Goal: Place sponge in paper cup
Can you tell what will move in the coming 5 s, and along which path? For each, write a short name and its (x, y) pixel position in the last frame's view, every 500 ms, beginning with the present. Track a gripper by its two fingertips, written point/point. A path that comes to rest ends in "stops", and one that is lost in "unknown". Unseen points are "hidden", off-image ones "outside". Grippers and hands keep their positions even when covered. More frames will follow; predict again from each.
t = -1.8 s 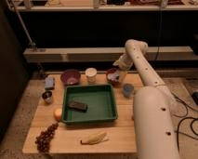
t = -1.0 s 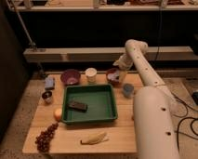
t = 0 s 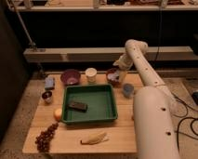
robot's right gripper: (119, 80)/(114, 66) (118, 78)/(111, 63) (107, 74)/(94, 60) (105, 73)/(92, 59) (94, 70)/(76, 62) (89, 71)/(70, 67) (83, 66)/(64, 65) (69, 64)/(50, 67) (64, 68)/(45, 70) (58, 72)/(38, 72) (58, 73)/(39, 74)

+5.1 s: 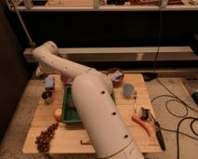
blue sponge: (49, 83) (49, 83) (49, 83) (49, 83) (49, 83) (49, 84) (48, 85) (50, 83) (56, 76) (63, 70) (72, 66)
robot's right gripper: (58, 73)/(38, 74) (57, 73)/(37, 75) (53, 74)/(34, 77) (54, 80)/(36, 82) (55, 80)/(37, 82) (56, 81)/(38, 82) (52, 82)/(43, 83) (48, 82)/(47, 82) (51, 71)/(50, 71) (58, 61)/(57, 61) (71, 63)/(70, 63)

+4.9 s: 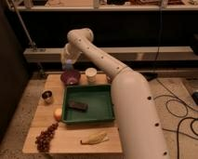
blue sponge: (69, 65) (87, 72) (105, 78) (118, 79) (123, 79) (120, 78) (111, 72) (101, 65) (98, 64) (94, 67) (92, 69)
robot's right gripper: (67, 62)/(65, 62) (86, 69)/(85, 68) (104, 76)/(103, 75) (120, 78)/(119, 77) (121, 76)/(120, 76) (121, 76)/(120, 76) (110, 68)/(109, 67) (99, 61)/(98, 61) (97, 61)/(96, 61) (93, 63)/(92, 63) (91, 65)/(90, 64)

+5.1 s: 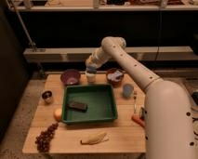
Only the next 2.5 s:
robot's right gripper: (90, 65)/(89, 65) (89, 68)/(88, 67) (89, 68)/(88, 68) (89, 69)/(88, 68) (90, 67)/(89, 67) (94, 68)/(84, 66)

